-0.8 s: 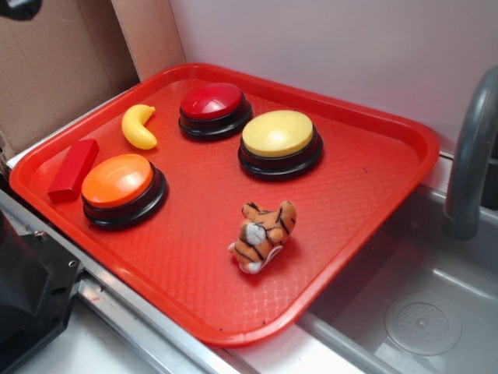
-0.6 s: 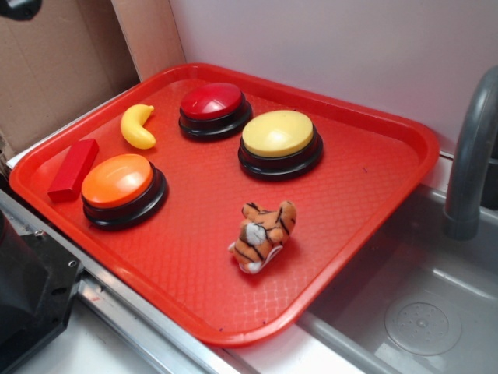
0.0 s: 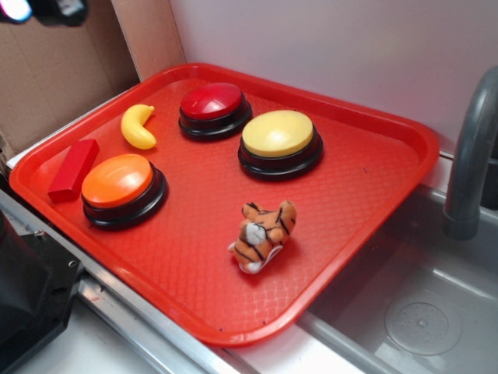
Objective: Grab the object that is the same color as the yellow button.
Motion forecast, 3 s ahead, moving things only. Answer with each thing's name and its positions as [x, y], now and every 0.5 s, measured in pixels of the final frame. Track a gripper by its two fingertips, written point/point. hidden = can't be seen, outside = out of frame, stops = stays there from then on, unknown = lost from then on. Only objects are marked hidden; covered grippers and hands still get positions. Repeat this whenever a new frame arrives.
yellow toy banana: [137, 127] [137, 127] [137, 127] [135, 128] [135, 129] [137, 121] [135, 85]
robot's right gripper: [27, 27]/[73, 29] [87, 80]/[136, 75] [101, 110]/[151, 104] [107, 132]/[155, 125] [121, 136]/[161, 128] [126, 133]/[155, 127] [127, 93]/[158, 88]

